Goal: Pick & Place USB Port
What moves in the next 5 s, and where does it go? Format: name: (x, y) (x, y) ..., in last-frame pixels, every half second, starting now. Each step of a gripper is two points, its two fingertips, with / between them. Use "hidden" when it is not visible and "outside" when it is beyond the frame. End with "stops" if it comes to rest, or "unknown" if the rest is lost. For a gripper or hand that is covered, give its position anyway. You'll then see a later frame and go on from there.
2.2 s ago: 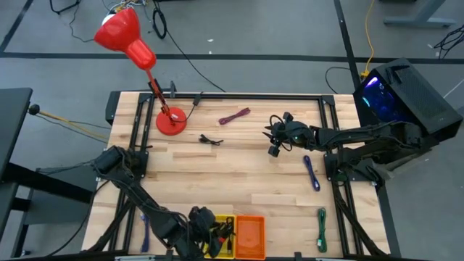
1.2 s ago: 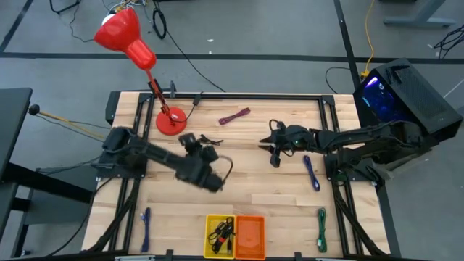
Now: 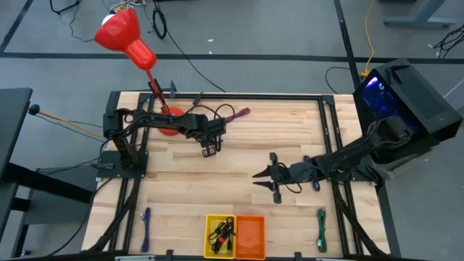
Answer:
robot's left gripper: (209, 136)/(210, 141) (209, 141)/(210, 145) (210, 143)/(210, 144) (215, 158)/(215, 158) (211, 196)/(211, 196) (220, 233)/(220, 234) (223, 242)/(223, 242) (224, 239)/(227, 244) (222, 225)/(224, 231) (219, 199)/(221, 206) (221, 195)/(223, 202)
robot's right gripper: (253, 183)/(253, 177) (252, 184)/(252, 178) (252, 184)/(252, 178) (253, 172)/(254, 166) (253, 166)/(254, 161) (253, 162)/(255, 157) (253, 163)/(254, 158) (253, 163)/(254, 158) (251, 161)/(252, 156) (240, 124)/(242, 119) (232, 128)/(232, 120)

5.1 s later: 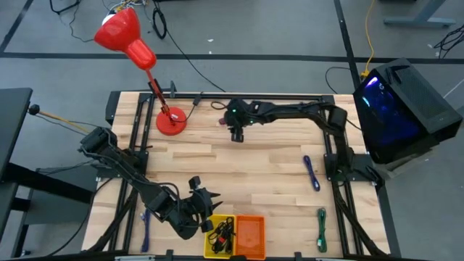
orange tray: (250, 237) (251, 235) (251, 235) (251, 234) (252, 230) stops
robot's right gripper: (229, 130)/(230, 121) (228, 129)/(229, 118) (227, 130)/(226, 118) (232, 122)/(232, 111) (237, 120)/(237, 109) (237, 123)/(237, 112) (231, 130)/(230, 119) (227, 133)/(227, 122) (223, 138)/(221, 127) (223, 134)/(223, 124) (225, 131)/(225, 124)

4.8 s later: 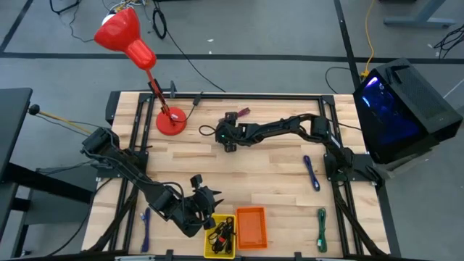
robot's left gripper: (222, 192)/(224, 199) (222, 192)/(224, 199) (222, 192)/(224, 199) (218, 166)/(221, 172) (224, 132)/(227, 137) (225, 119)/(228, 123) (223, 118)/(226, 121) (220, 117)/(226, 120) (218, 122)/(223, 125) (220, 122)/(225, 125) (218, 117)/(224, 120)
robot's right gripper: (225, 132)/(225, 124) (223, 131)/(223, 123) (225, 136)/(225, 135) (239, 143)/(241, 135) (255, 165)/(256, 157) (262, 175)/(262, 166) (263, 177)/(262, 169) stops

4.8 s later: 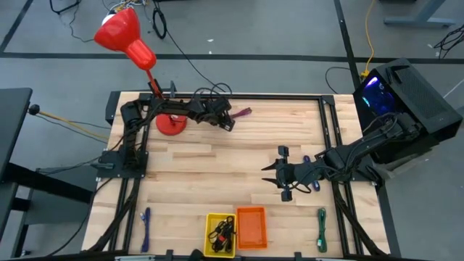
maroon USB cable: (236, 115) (237, 115) (239, 123) (242, 139) (243, 154) (229, 161) (219, 161) (218, 161) (218, 161) (218, 161) (218, 155)
robot's left gripper: (220, 119)/(225, 122) (221, 117)/(224, 119) (223, 124)/(223, 124) (226, 131)/(226, 131) (227, 153)/(227, 153) (231, 153)/(231, 153) (219, 157)/(219, 158) (212, 157)/(213, 163) (214, 150)/(214, 160) (215, 154)/(215, 162) (213, 157)/(213, 158)
robot's right gripper: (262, 178)/(262, 170) (262, 178)/(261, 170) (262, 177)/(261, 169) (264, 166)/(265, 158) (257, 163)/(257, 155) (245, 168)/(245, 160) stops

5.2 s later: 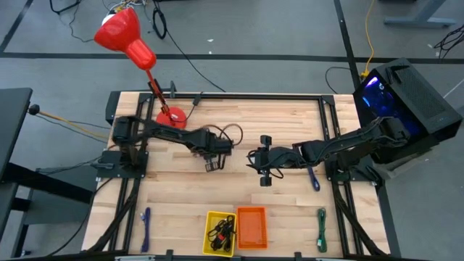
maroon USB cable: (218, 151) (222, 149) (226, 149) (229, 149) (233, 149) (244, 159) (253, 183) (258, 226) (255, 232) (252, 228) (250, 220)
robot's left gripper: (211, 152)/(211, 153) (222, 147)/(222, 148) (225, 150)/(226, 151) (228, 150)/(229, 151) (232, 150)/(232, 151) (231, 149)/(232, 153) (218, 141)/(219, 145) stops
robot's right gripper: (247, 164)/(247, 156) (242, 162)/(243, 154) (234, 156)/(234, 148) (233, 152)/(233, 144) (233, 150)/(233, 144) (236, 148)/(236, 147) (259, 196)/(258, 194) (259, 232)/(259, 231) (251, 230)/(251, 229) (248, 229)/(248, 228) (248, 232)/(246, 221)

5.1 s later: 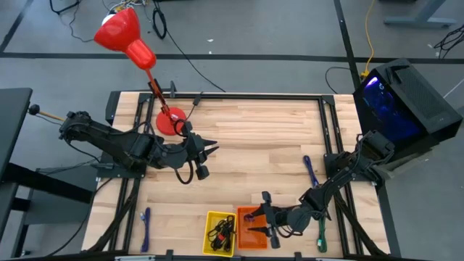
maroon USB cable: (249, 218) (249, 220) (251, 221) (249, 218) (247, 215) (245, 220) (247, 230) (248, 234) stops
robot's left gripper: (217, 142)/(219, 146) (217, 142)/(219, 146) (217, 142)/(219, 146) (217, 142)/(219, 146) (217, 142)/(219, 146) (217, 142)/(219, 146) (217, 142)/(219, 146) (220, 149)/(222, 153) stops
robot's right gripper: (247, 229)/(246, 218) (249, 232)/(246, 220) (251, 233)/(248, 221) (249, 224)/(248, 212) (245, 217)/(245, 205) (249, 228)/(247, 216) (250, 227)/(248, 215) (271, 183)/(274, 174) (308, 178)/(314, 171) (307, 185)/(313, 180) (310, 186)/(316, 181)

